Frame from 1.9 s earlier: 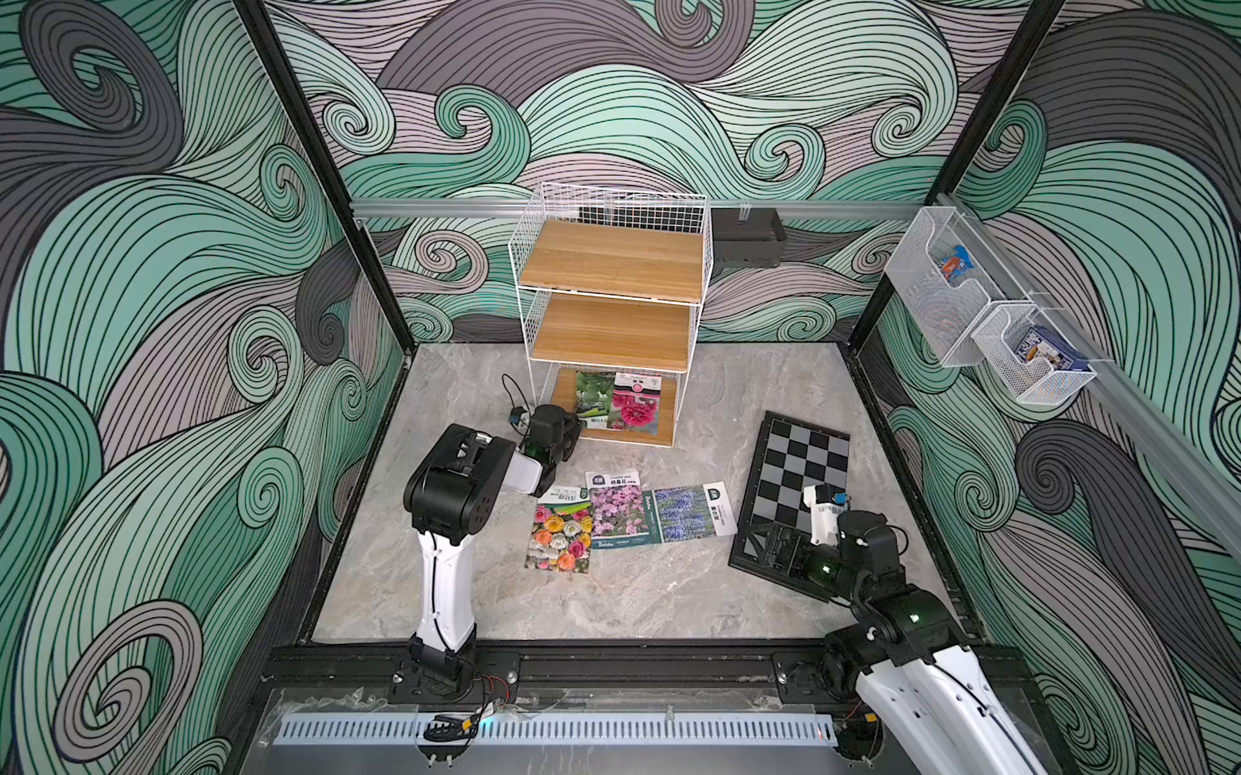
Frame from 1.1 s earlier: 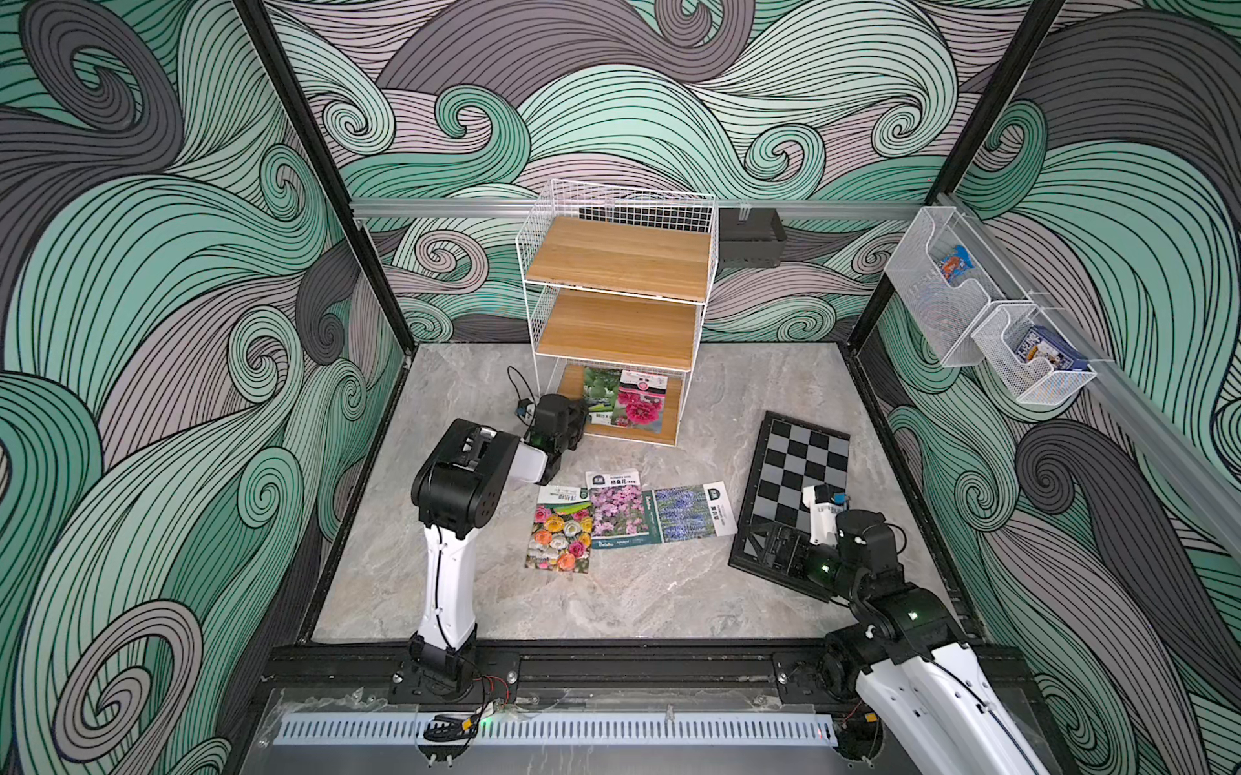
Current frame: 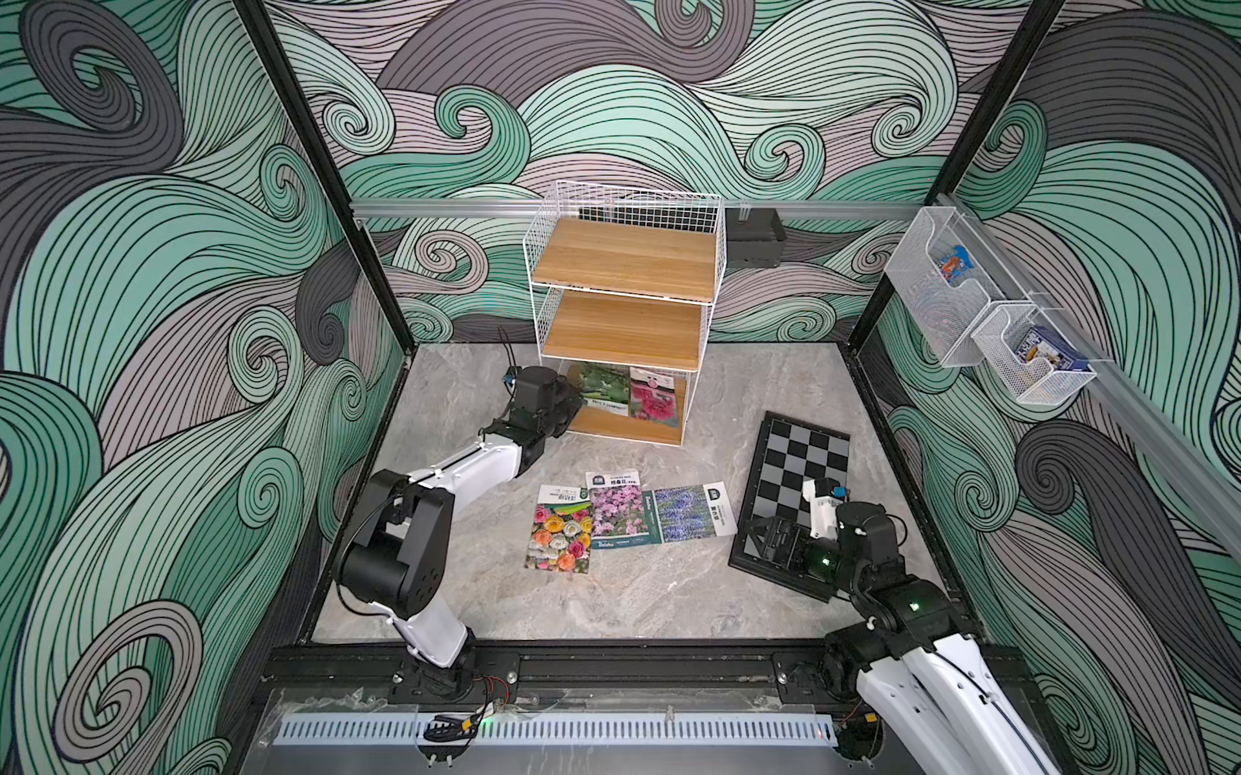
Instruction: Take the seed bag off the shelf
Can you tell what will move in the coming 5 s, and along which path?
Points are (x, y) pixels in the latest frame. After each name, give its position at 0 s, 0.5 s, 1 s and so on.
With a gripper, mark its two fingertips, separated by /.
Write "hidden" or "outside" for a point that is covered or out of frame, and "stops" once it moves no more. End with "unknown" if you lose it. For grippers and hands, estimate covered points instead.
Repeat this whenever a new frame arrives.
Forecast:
green seed bag: (605, 389) (582, 430) (520, 500) (505, 502) (490, 504) (475, 506) stops
robot's left gripper: (577, 392)/(578, 391) (553, 435)/(554, 434) (492, 507)/(493, 506) (476, 536)/(477, 535) (453, 527)/(454, 526) (418, 527)/(442, 489) (472, 526)/(494, 487) (529, 514)/(563, 488) (549, 489)/(587, 488) (548, 504)/(583, 510) (538, 516)/(573, 515)

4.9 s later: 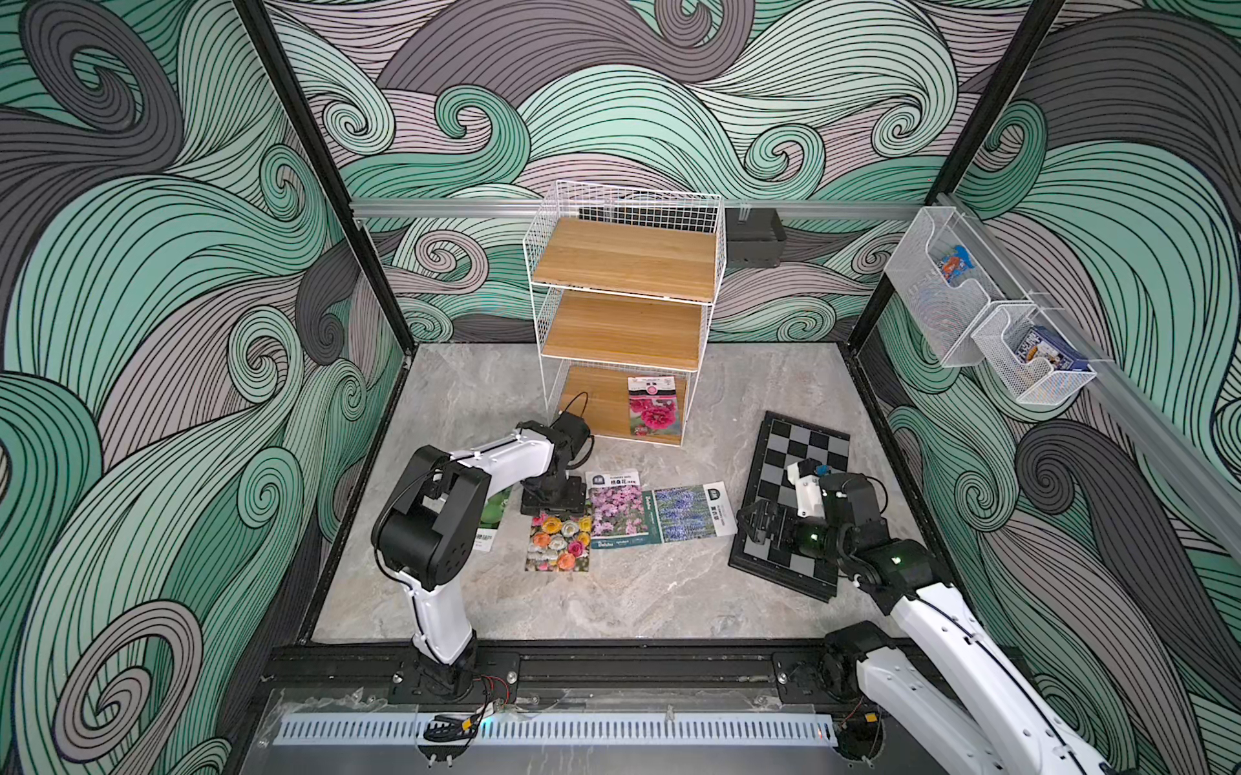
seed bag with orange and multicoloured flowers: (560, 529) (549, 533) (547, 531) (547, 531) (547, 531) (546, 530) (544, 525) (539, 534) (533, 551) stops
robot's left gripper: (539, 515)/(574, 516) (524, 536)/(556, 518) (530, 484)/(564, 468) (539, 479)/(572, 493) (542, 498)/(569, 520) (544, 500)/(571, 522) (542, 497)/(567, 506) (535, 513)/(563, 510) (520, 545)/(546, 524) (545, 488)/(580, 490) (526, 518)/(556, 535)

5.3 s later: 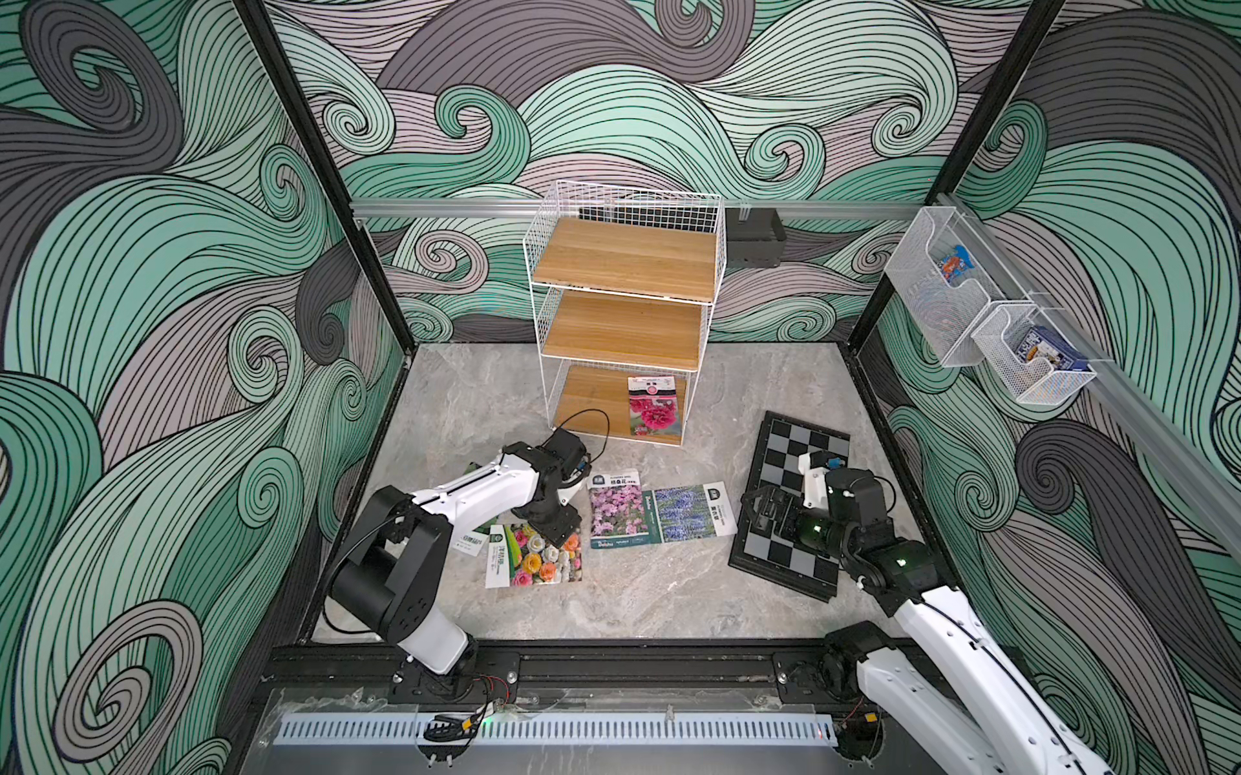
seed bag with orange and multicoloured flowers: (533, 554) (533, 554) (534, 554) (535, 556) (531, 508) (529, 496) stops
seed bag with blue lavender: (688, 512) (688, 512) (688, 512) (688, 512) (688, 512) (688, 512) (688, 512) (688, 512) (688, 512) (667, 515) (638, 544)
robot's left gripper: (538, 518)/(565, 539) (545, 524)/(571, 545) (548, 528)/(576, 542) (545, 541)/(576, 537) (528, 488)/(552, 471) (547, 454)/(578, 437) (592, 456)/(624, 437) (556, 482)/(593, 462) (528, 515)/(569, 497) (511, 539)/(553, 521) (509, 544)/(552, 529)
robot's right gripper: (742, 498)/(781, 515) (743, 498)/(782, 515) (742, 498)/(782, 515) (741, 503)/(782, 516) (739, 507)/(780, 516) (736, 496)/(778, 504) (711, 479)/(753, 481) (675, 533)/(719, 527) (665, 530)/(711, 521) (651, 542)/(686, 514) (643, 573)/(657, 527)

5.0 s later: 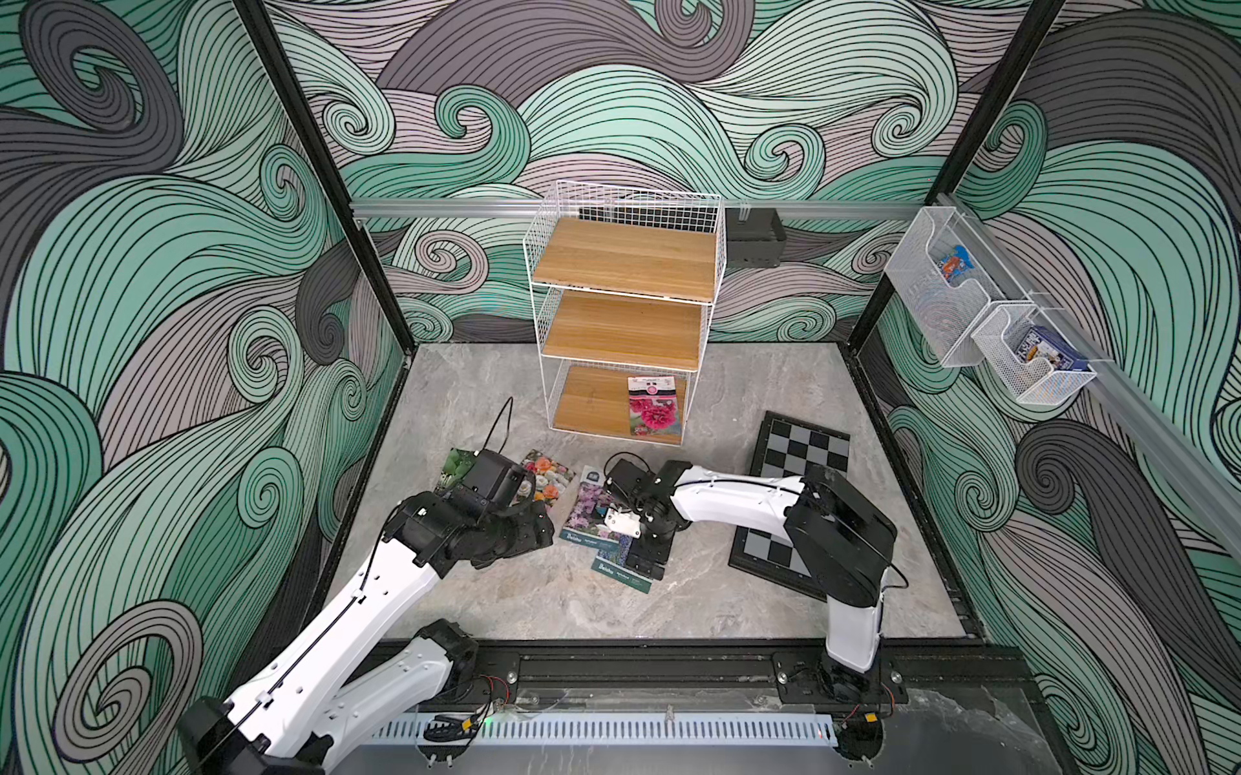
white wire shelf with wooden boards: (626, 320) (626, 320) (626, 320) (626, 320) (629, 320) (645, 320) (665, 324) stops
seed bag with magenta flowers: (652, 405) (652, 405) (652, 405) (652, 405) (653, 405) (663, 408) (678, 410) stops
robot's left gripper: (509, 544)/(552, 529) (514, 537)/(559, 524) (531, 519)/(579, 500) (568, 463)/(611, 440) (490, 481)/(542, 456) (484, 507)/(537, 485) stops
robot's right gripper: (643, 573)/(657, 527) (642, 557)/(654, 508) (652, 503)/(685, 469) (658, 490)/(703, 501) (614, 436)/(647, 459) (648, 409)/(679, 435) (658, 403)/(688, 430) (659, 433)/(685, 469) (674, 431)/(688, 474) (672, 427)/(678, 464) (670, 435)/(673, 456)

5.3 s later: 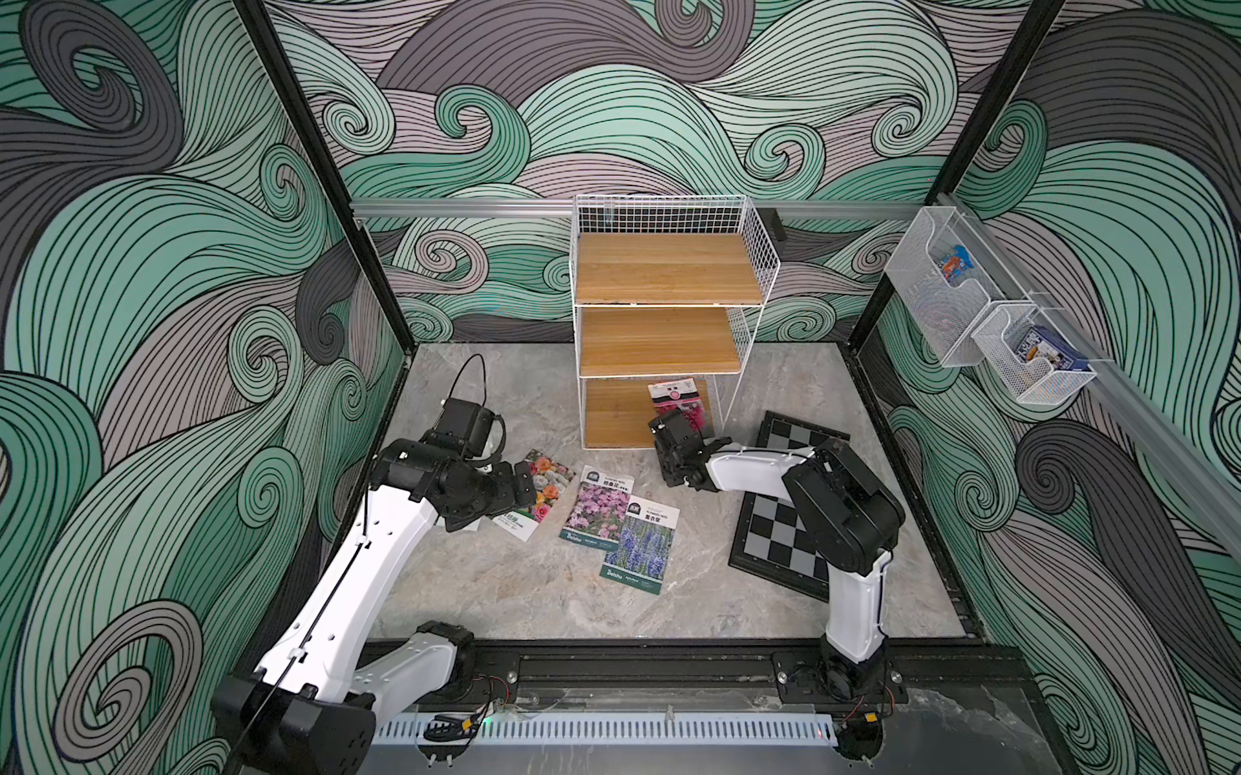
robot's left gripper: (483, 513)/(535, 495) (485, 524)/(536, 506) (485, 526)/(536, 507) (488, 528)/(539, 509) (494, 533)/(544, 513) stops
robot's right gripper: (666, 443)/(670, 461) (664, 420)/(672, 459) (671, 436)/(673, 456) (674, 451)/(674, 455) (675, 450)/(675, 451) (669, 433)/(669, 434) (661, 431)/(661, 432) (673, 443)/(673, 444) (670, 453)/(670, 454) (677, 439)/(684, 473) (684, 428)/(687, 472)

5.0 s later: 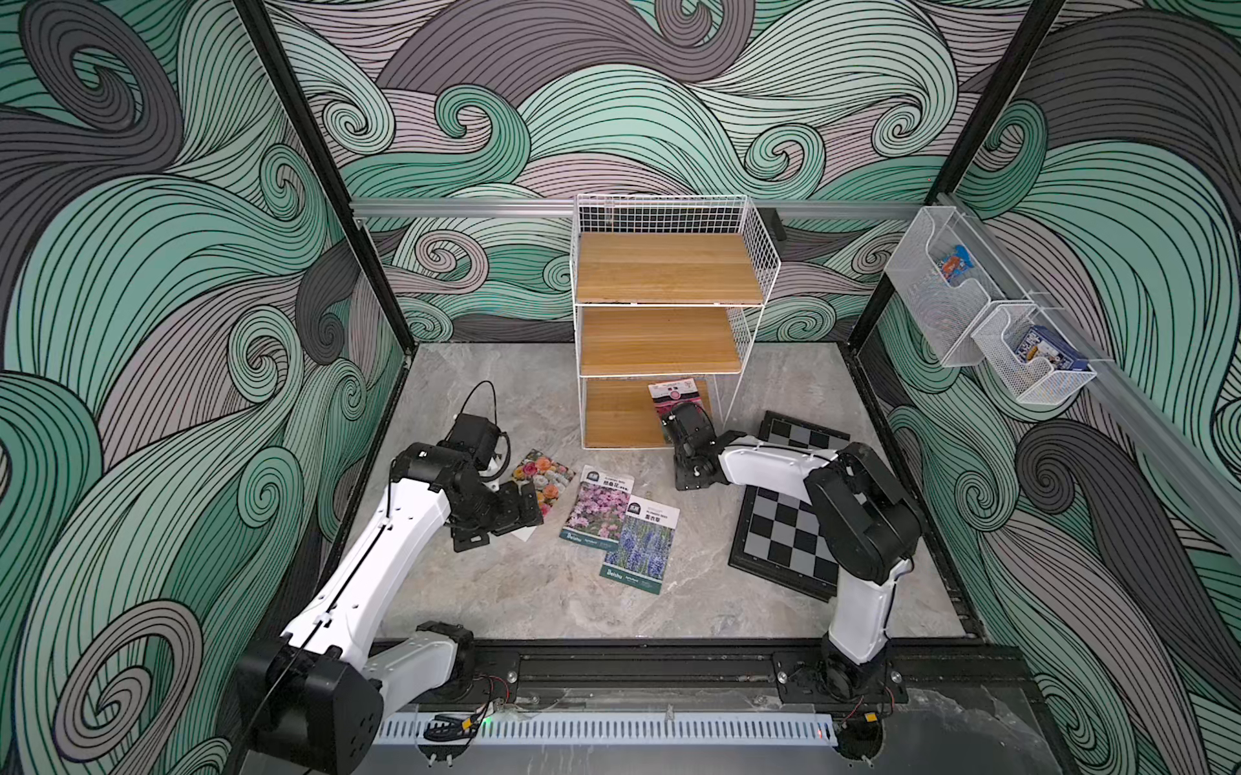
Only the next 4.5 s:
robot's right gripper: (684, 428)/(687, 472) (676, 442)/(679, 484) (685, 450)/(692, 489) (691, 455)/(708, 486) (677, 453)/(677, 454) (668, 419)/(668, 420) (674, 433)/(674, 434) (661, 440)/(662, 441) (650, 445)/(651, 446) (683, 424)/(684, 425)

